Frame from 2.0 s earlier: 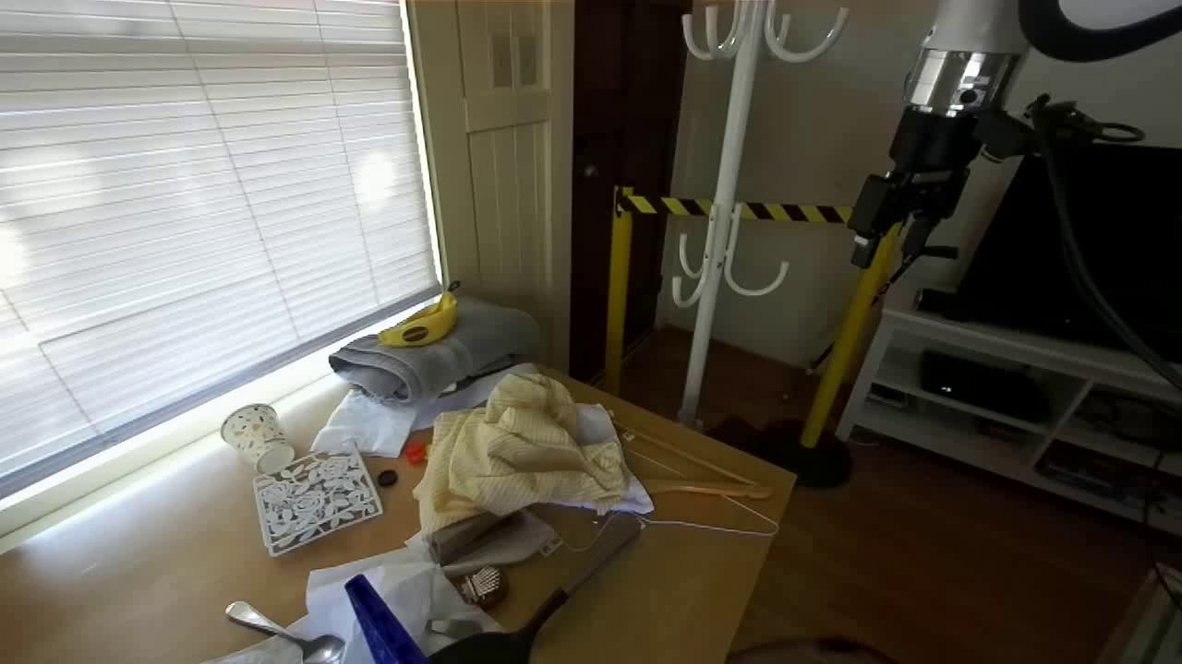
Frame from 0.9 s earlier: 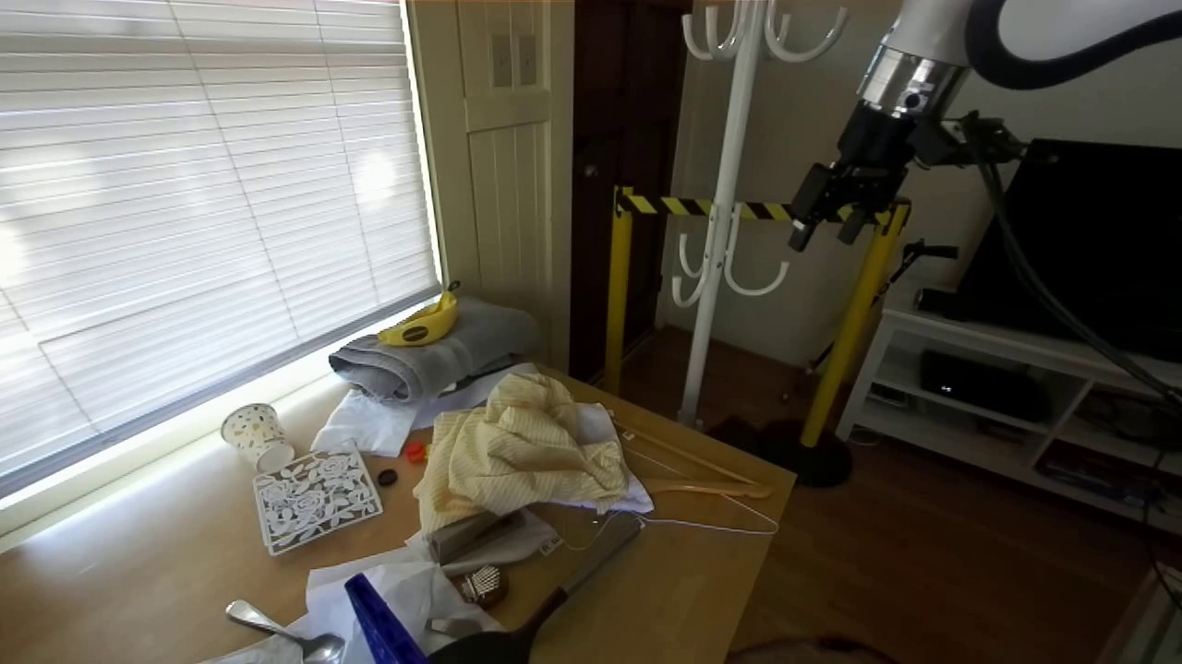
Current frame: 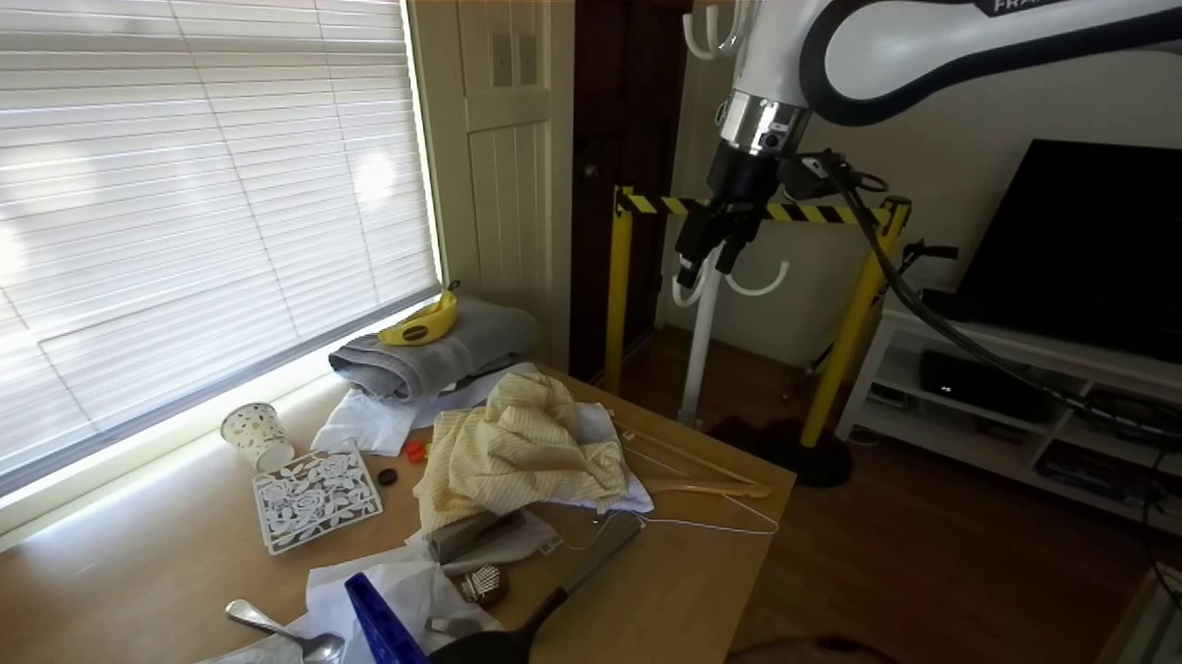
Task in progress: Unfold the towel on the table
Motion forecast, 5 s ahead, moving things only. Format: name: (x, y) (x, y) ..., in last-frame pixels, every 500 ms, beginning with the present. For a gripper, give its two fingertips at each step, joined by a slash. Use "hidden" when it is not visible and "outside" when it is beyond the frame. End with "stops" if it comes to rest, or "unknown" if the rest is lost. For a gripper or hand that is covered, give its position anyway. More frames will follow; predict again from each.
yellow striped towel: (513, 452) (513, 452) (513, 452) (513, 452) (513, 452) (513, 452) (513, 452) (517, 448) (527, 434) (542, 411) (561, 359)
gripper: (722, 271)/(686, 284) (675, 351)/(639, 366) (655, 423)/(619, 444) (654, 429)/(618, 450) (644, 461)/(606, 480) (622, 471)/(602, 479) (606, 477)/(606, 477) (602, 438)/(601, 438) (632, 354)/(631, 354) (634, 337)/(634, 337) (668, 141)/(668, 141)

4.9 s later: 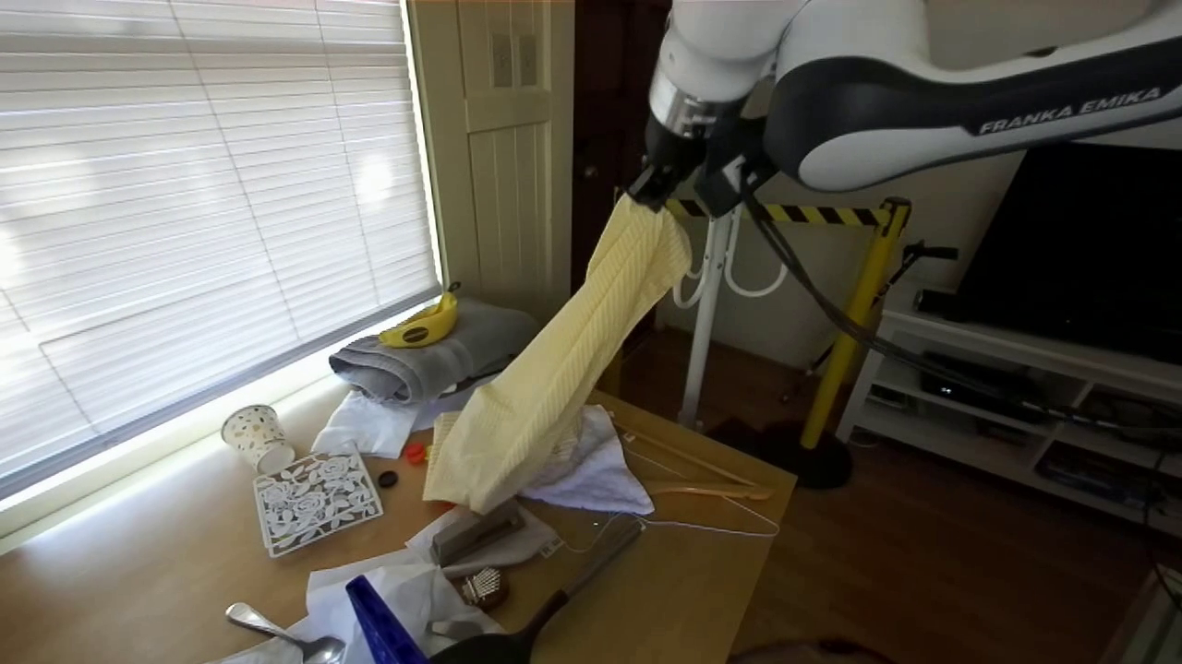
yellow striped towel: (552, 367) (583, 336) (580, 317) (552, 340) (580, 412) (608, 484) (620, 528) (609, 530) stops
gripper: (654, 203)/(653, 203) (683, 55)/(682, 56) (597, 120)/(597, 121) (512, 117)/(511, 118) (572, 210)/(571, 211) (674, 347)/(673, 348) (744, 386)/(714, 401) (726, 287)/(664, 309) (651, 252)/(597, 264) (606, 288)/(558, 292) (612, 309)/(565, 311)

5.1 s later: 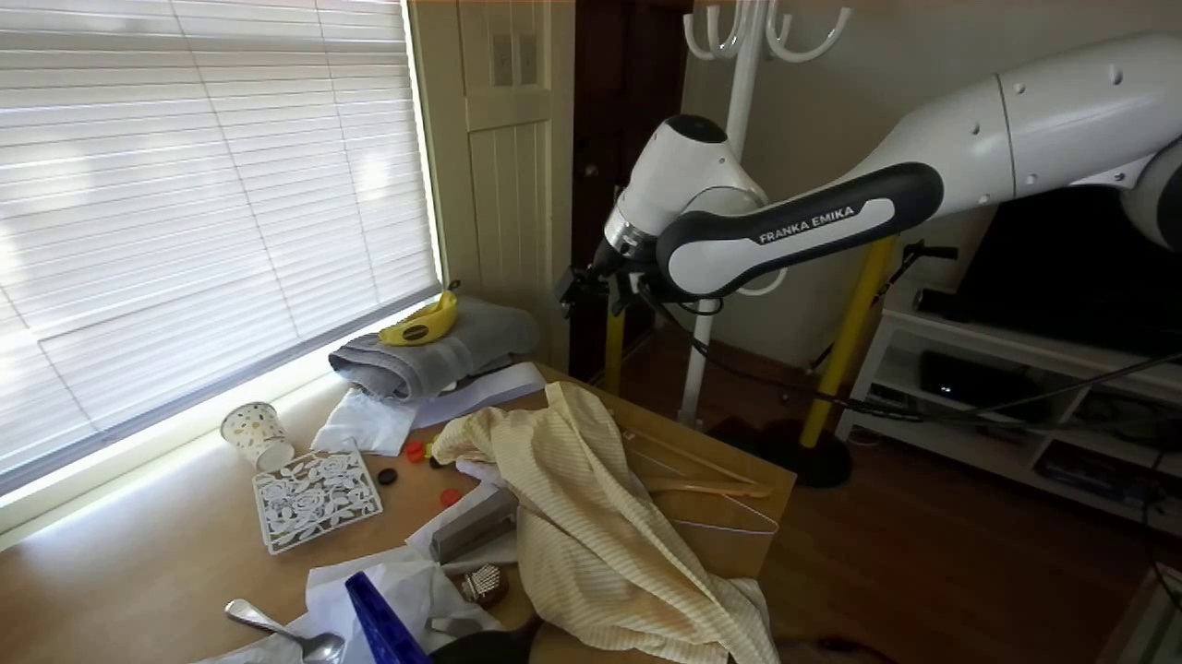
yellow striped towel: (602, 531) (602, 531) (602, 531) (602, 531) (602, 531) (602, 531) (602, 531) (602, 531) (599, 525) (618, 500) (626, 483)
gripper: (613, 312)/(567, 314) (597, 343)/(558, 346) (597, 375)/(559, 382) (606, 376)/(567, 386) (607, 368)/(565, 376) (607, 375)/(566, 384) (591, 381)/(552, 390) (579, 392)/(557, 397) (566, 383)/(564, 383) (573, 319)/(572, 319) (592, 281)/(592, 281)

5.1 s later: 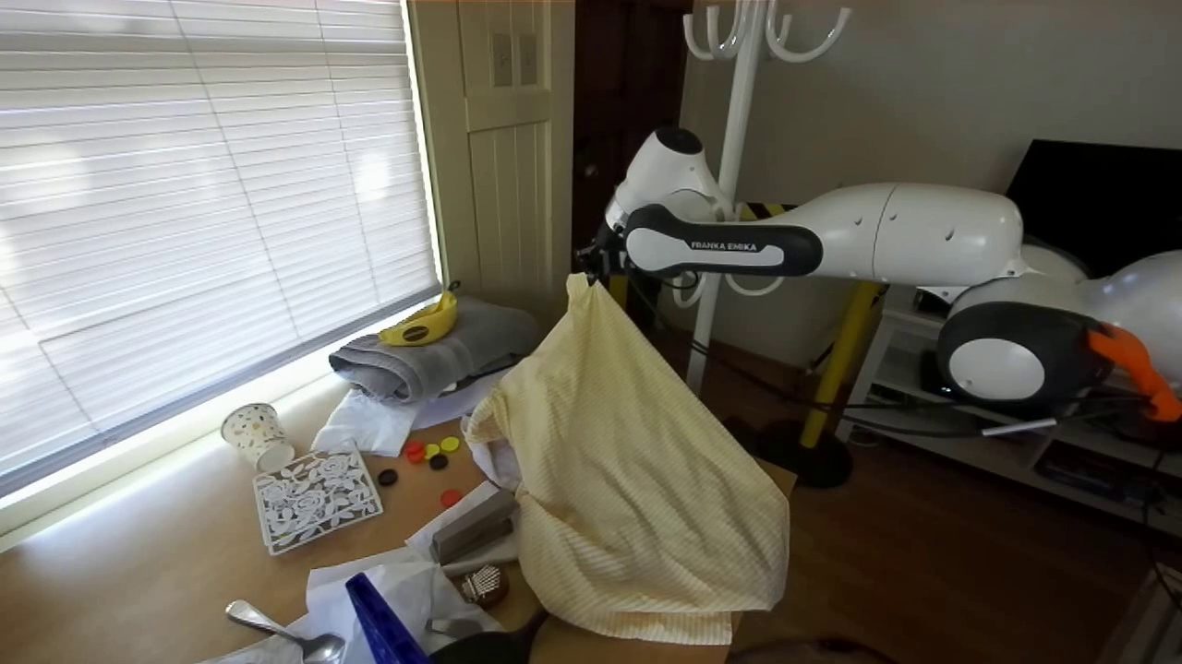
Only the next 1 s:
yellow striped towel: (626, 481) (630, 504) (630, 505)
gripper: (593, 281)/(592, 281) (605, 294)/(589, 294) (571, 302)/(534, 304)

